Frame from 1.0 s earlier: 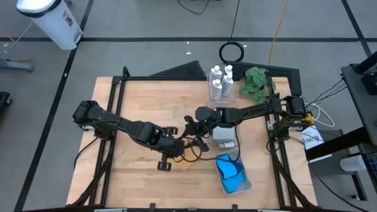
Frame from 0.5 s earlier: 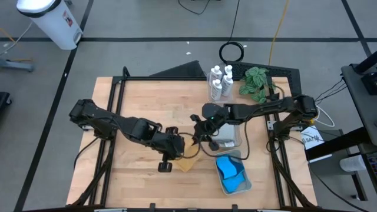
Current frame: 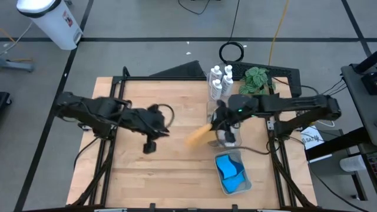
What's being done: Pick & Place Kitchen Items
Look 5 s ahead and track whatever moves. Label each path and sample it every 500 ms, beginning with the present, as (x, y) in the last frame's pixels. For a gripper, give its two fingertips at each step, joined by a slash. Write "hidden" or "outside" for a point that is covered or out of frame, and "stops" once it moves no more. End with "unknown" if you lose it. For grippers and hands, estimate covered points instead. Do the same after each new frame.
folded orange cloth: (202, 137) (218, 146) (221, 137) (221, 121) stops
robot's left gripper: (171, 134)/(171, 137) (160, 118)/(161, 121) (160, 115)/(161, 118) (160, 114)/(161, 117) (161, 114)/(161, 117) (153, 109)/(153, 112) (150, 119)/(151, 122) stops
robot's right gripper: (208, 129)/(208, 129) (228, 146)/(228, 146) (231, 125)/(231, 125) (229, 113)/(229, 113) (230, 115)/(231, 112) (249, 110)/(250, 106) (248, 108)/(249, 104) (237, 111)/(239, 107) (236, 113)/(237, 110) stops

